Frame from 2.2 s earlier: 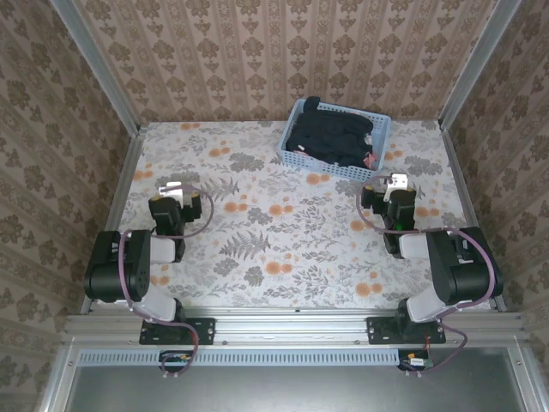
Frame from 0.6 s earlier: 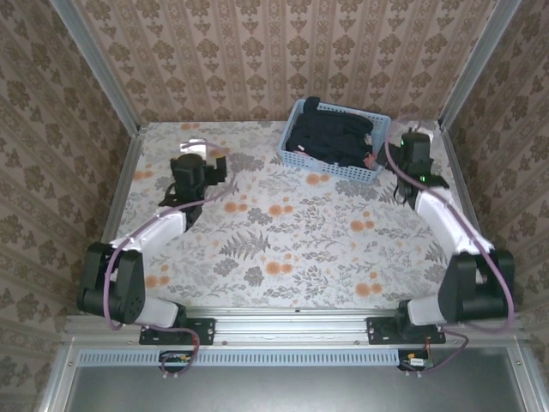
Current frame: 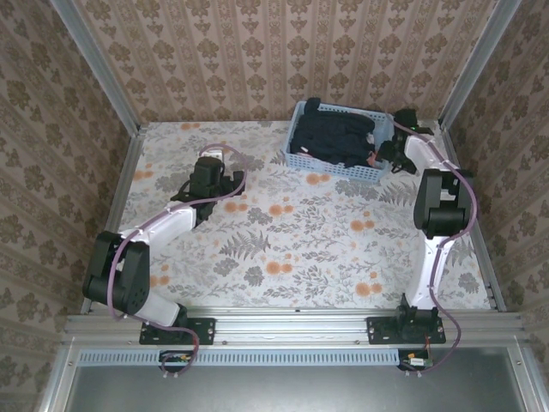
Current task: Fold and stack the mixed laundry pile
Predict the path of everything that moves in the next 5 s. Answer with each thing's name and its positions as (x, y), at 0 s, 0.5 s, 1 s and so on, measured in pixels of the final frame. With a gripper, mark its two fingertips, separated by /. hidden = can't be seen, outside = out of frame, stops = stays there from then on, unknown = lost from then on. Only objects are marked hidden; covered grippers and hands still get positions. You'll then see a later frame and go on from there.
light blue laundry basket: (338, 141) (383, 151) (388, 153) stops
dark navy t-shirt: (333, 136) (372, 149) (376, 150) (354, 148) (300, 160) (258, 218) (259, 225) (259, 225) (259, 225) (257, 220) (260, 194)
pink patterned garment: (336, 142) (379, 151) (383, 152) stops
robot's left gripper: (207, 176)/(237, 175) (212, 173)/(241, 172) (215, 175)/(244, 173) (209, 171)/(237, 168) (196, 173)/(219, 161) (177, 181)/(202, 167) (209, 228)/(235, 222) (217, 225)/(217, 225) (217, 225)/(217, 225) (207, 215)/(207, 215) (169, 146)/(169, 146)
robot's right gripper: (385, 160)/(407, 168) (425, 154)/(448, 163) (365, 153)/(386, 157) (377, 127)/(377, 127) (306, 108)/(306, 108) (297, 163)/(318, 164) (278, 208)/(298, 205) (299, 202)/(299, 202) (275, 213)/(293, 215) (293, 208)/(293, 208) (322, 152)/(322, 152)

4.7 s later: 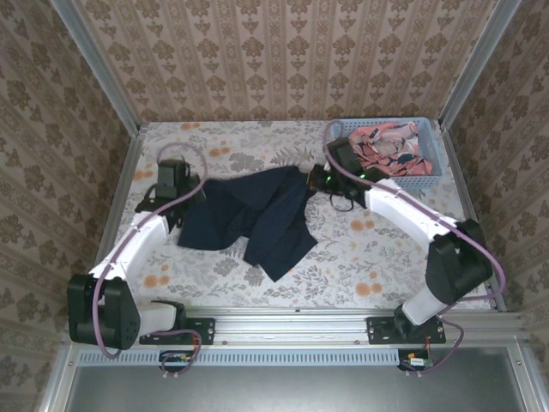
dark navy t-shirt: (256, 216) (262, 179) (261, 173) (270, 197) (270, 196) (270, 196) (270, 196) (270, 196) (271, 196) (274, 197) (282, 199)
robot's left gripper: (193, 186)/(193, 186) (154, 125)/(154, 125) (125, 108)/(125, 108) (147, 166)/(171, 158) (173, 186)/(200, 175) (186, 197)/(213, 186) (180, 197)/(207, 185) (172, 201)/(198, 187) (169, 204)/(196, 190) (151, 231)/(178, 214) (155, 210)/(176, 193)
robot's right gripper: (311, 180)/(311, 180) (335, 134)/(335, 134) (351, 101)/(351, 101) (296, 131)/(315, 133) (325, 170)/(344, 173) (343, 198)/(355, 201) (343, 199)/(351, 202) (336, 202)/(346, 205) (345, 204)/(345, 204) (356, 196)/(356, 196) (366, 194)/(366, 194)

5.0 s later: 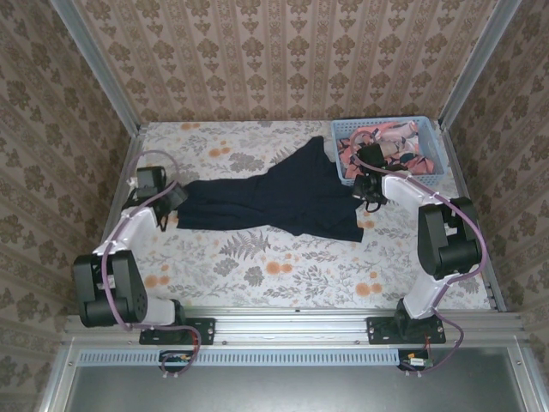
dark navy t-shirt: (282, 199) (282, 199) (282, 199) (263, 197) (253, 190) (250, 181) (258, 183) (261, 185) (261, 185) (261, 185) (265, 179)
robot's left gripper: (156, 209)/(177, 193) (229, 189)/(248, 185) (243, 198)/(253, 198) (213, 176)/(213, 176) (172, 163)/(172, 163) (150, 126)/(150, 126) (160, 146)/(175, 141) (162, 184)/(190, 173) (202, 215)/(221, 207) (211, 203)/(211, 203) (169, 137)/(169, 137)
robot's right gripper: (366, 194)/(366, 194) (363, 194)/(363, 194) (363, 196)/(364, 196) (365, 193)/(365, 193) (361, 190)/(361, 190) (379, 130)/(379, 130) (388, 163)/(388, 163) (369, 167)/(369, 167) (367, 172)/(367, 172) (368, 173)/(368, 173) (380, 121)/(380, 121)

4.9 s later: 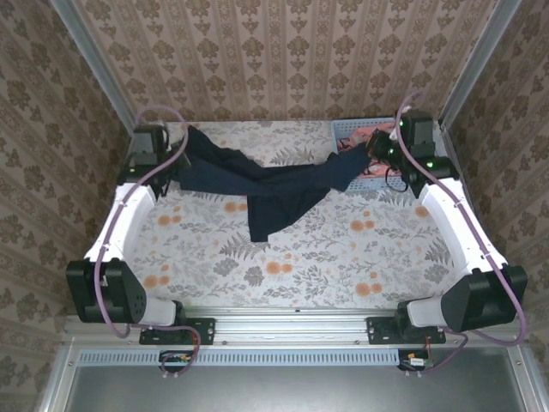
dark navy t-shirt: (264, 181) (267, 168) (269, 155) (286, 101) (280, 120) (276, 153) (285, 177) (265, 204) (254, 220) stops
robot's left gripper: (179, 154)/(179, 154) (125, 91)/(125, 91) (151, 76)/(151, 76) (111, 22)/(111, 22) (109, 57)/(109, 57) (97, 45)/(97, 45) (67, 55)/(67, 55) (134, 91)/(134, 91) (140, 130)/(163, 113) (155, 176)/(172, 164) (162, 194)/(176, 185)
robot's right gripper: (373, 141)/(373, 142) (422, 66)/(422, 66) (379, 70)/(380, 70) (414, 1)/(414, 1) (425, 35)/(425, 35) (447, 39)/(447, 39) (497, 64)/(497, 64) (359, 55)/(359, 55) (314, 82)/(336, 92) (319, 164)/(346, 166) (315, 198)/(340, 202)

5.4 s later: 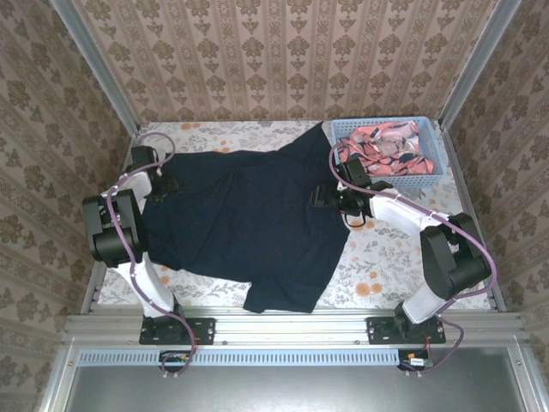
dark navy t-shirt: (253, 220) (253, 220) (253, 220) (253, 220) (251, 217) (247, 214) (245, 213) (244, 209) (242, 204) (241, 203) (245, 199)
robot's left gripper: (166, 192)/(172, 188) (163, 183)/(170, 179) (162, 178)/(173, 173) (171, 179)/(171, 178) (164, 151)/(164, 151) (151, 134)/(160, 126) (164, 153)/(179, 143) (176, 193)/(186, 187) (166, 182)/(184, 172) (173, 172)/(198, 161) (181, 197)/(205, 183)
robot's right gripper: (317, 200)/(340, 205) (319, 201)/(343, 206) (321, 202)/(345, 208) (326, 205)/(350, 211) (334, 213)/(356, 217) (340, 215)/(361, 218) (322, 211)/(327, 211) (311, 194)/(315, 195) (320, 160)/(325, 161) (305, 185)/(305, 185) (308, 212)/(308, 212)

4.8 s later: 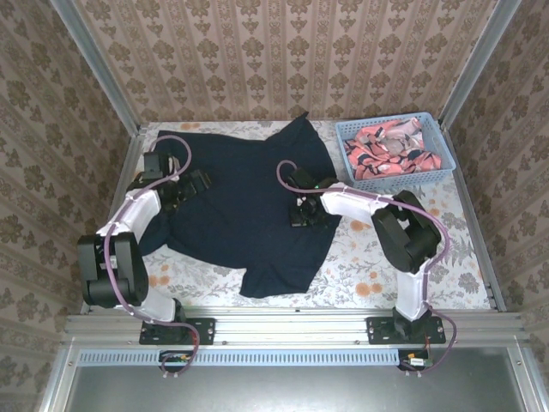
dark navy t-shirt: (241, 203) (251, 192) (256, 189) (256, 189) (256, 187) (254, 186) (253, 186) (253, 187) (252, 188) (249, 187) (247, 185)
robot's left gripper: (180, 197)/(204, 183) (178, 195)/(203, 182) (167, 210)/(190, 200) (178, 224)/(195, 215) (176, 214)/(176, 214) (150, 225)/(177, 210) (185, 256)/(207, 239) (222, 225)/(244, 214) (229, 213)/(254, 203) (219, 207)/(245, 197) (226, 203)/(251, 195)
robot's right gripper: (300, 222)/(300, 222) (318, 185)/(318, 185) (326, 178)/(327, 178) (334, 216)/(335, 216) (339, 212)/(339, 212) (340, 211)/(340, 211) (336, 212)/(338, 212) (345, 229)/(362, 232) (351, 234)/(353, 234) (337, 179)/(338, 179) (337, 185)/(353, 188)

